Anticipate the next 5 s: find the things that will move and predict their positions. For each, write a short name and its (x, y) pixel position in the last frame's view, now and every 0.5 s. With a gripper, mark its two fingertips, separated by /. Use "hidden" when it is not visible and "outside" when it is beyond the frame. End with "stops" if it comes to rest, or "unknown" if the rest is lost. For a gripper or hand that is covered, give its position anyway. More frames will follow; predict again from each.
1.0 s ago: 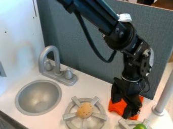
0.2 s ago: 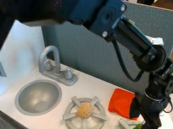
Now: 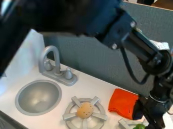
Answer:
green bell pepper: (140, 128) (140, 128) hidden hidden (148, 126) (158, 120) (162, 119) (163, 123) (164, 127) stops
black robot gripper: (136, 119)/(148, 128) (137, 121)/(149, 128) (138, 128)/(148, 128) (141, 128)/(148, 128) (146, 125)/(152, 126) (156, 115)/(162, 119) (159, 114)/(165, 118) (161, 118)/(166, 122) (160, 120)/(167, 127) (144, 119)/(155, 128) (122, 120)/(135, 128)

